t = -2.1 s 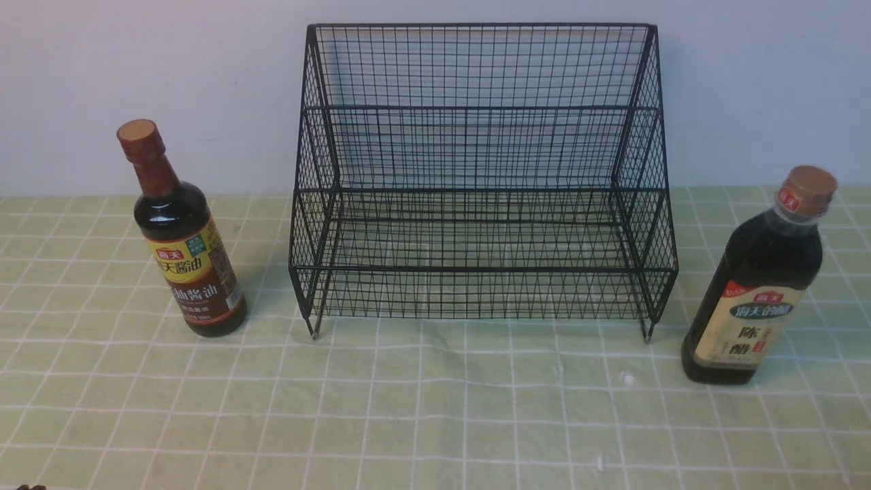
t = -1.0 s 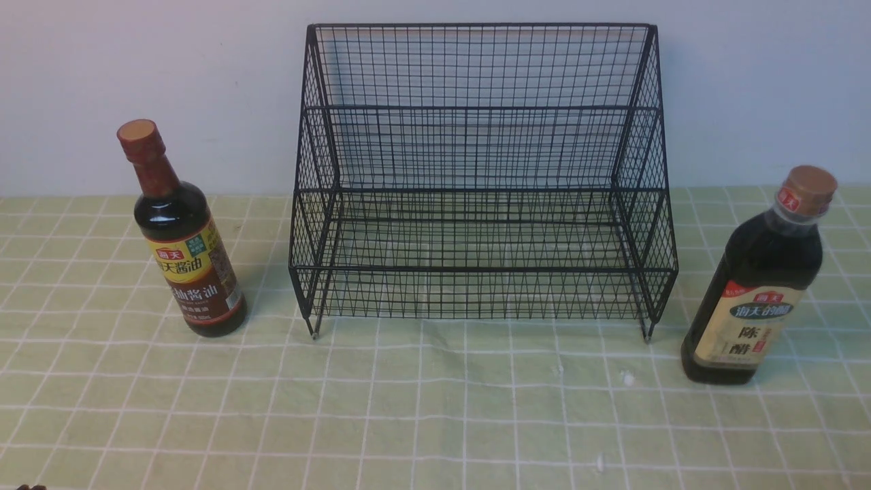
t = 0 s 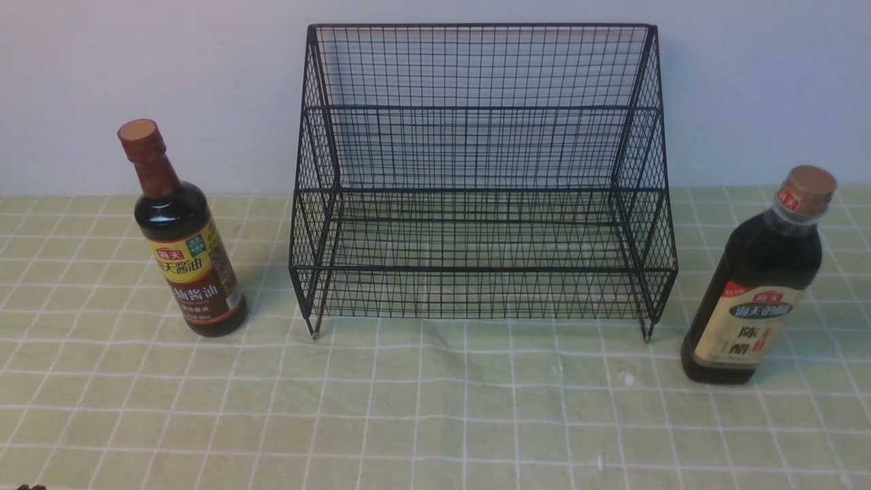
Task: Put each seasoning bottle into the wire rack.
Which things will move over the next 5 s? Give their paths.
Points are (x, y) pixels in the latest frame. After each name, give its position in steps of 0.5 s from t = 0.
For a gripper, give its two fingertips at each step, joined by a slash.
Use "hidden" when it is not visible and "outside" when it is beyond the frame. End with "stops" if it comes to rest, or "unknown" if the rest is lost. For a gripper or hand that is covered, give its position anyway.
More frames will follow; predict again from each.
dark vinegar bottle with beige label: (757, 282) (757, 282) (757, 282) (751, 266) (723, 188) (696, 110) (667, 94) (637, 120) (593, 158) stops
robot's right gripper: outside outside (781, 159)/(858, 167) (743, 214)/(796, 208) (802, 121)/(847, 113) outside outside (620, 21)/(651, 17) (574, 72)/(606, 68) outside outside

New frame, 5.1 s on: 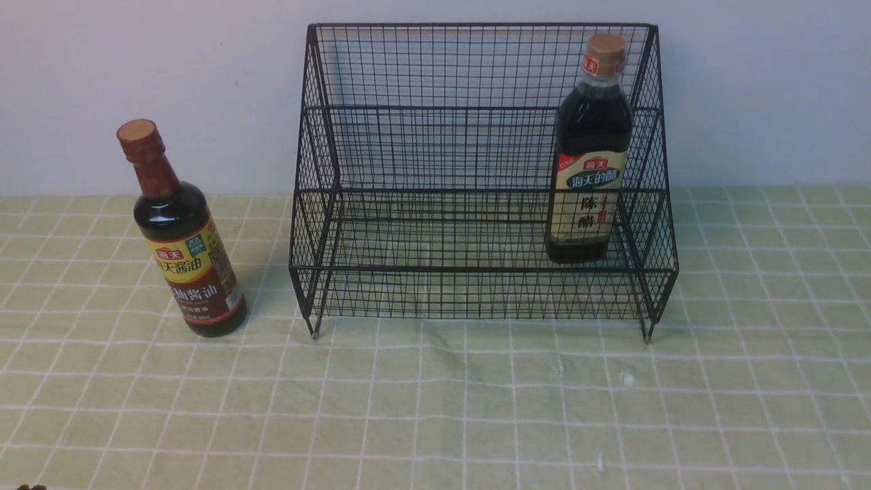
robot's left gripper: outside outside outside outside outside outside (3, 441)/(5, 441) outside (0, 81)/(83, 81) (103, 83)/(175, 80) (150, 142)/(213, 139)

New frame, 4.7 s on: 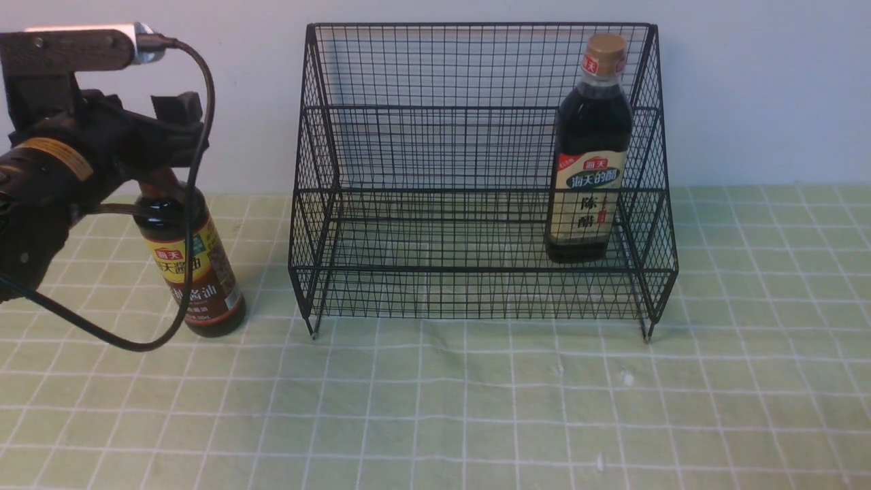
soy sauce bottle with yellow and brown label: (184, 240) (169, 221) (143, 152) (253, 50) (351, 69) (379, 75) (380, 120) (380, 156) (388, 159) stops
robot's left gripper: (128, 107)/(195, 104) (170, 148)/(209, 148) (123, 43)/(157, 46) outside outside outside (404, 36)/(429, 42) (390, 57)/(416, 60) (344, 27)/(397, 32) outside (175, 127)/(175, 127)

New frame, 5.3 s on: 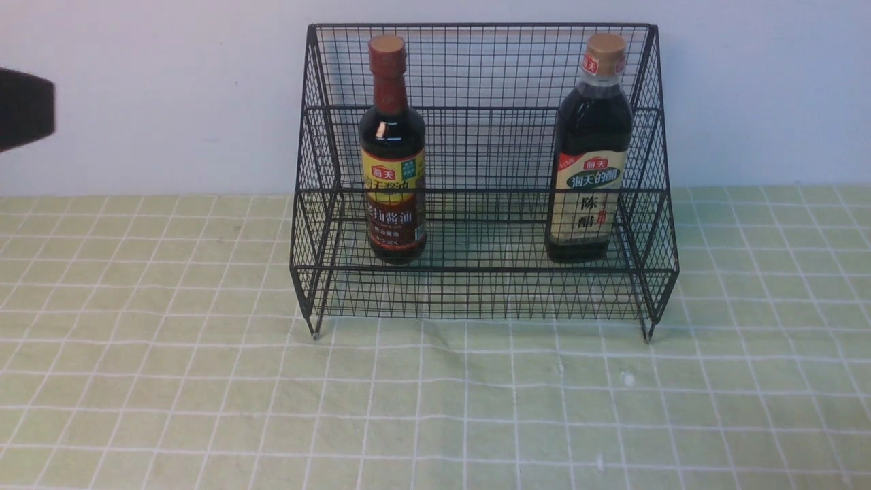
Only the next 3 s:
robot's left gripper: (47, 92)/(47, 92) outside outside (2, 455)/(2, 455) outside stops

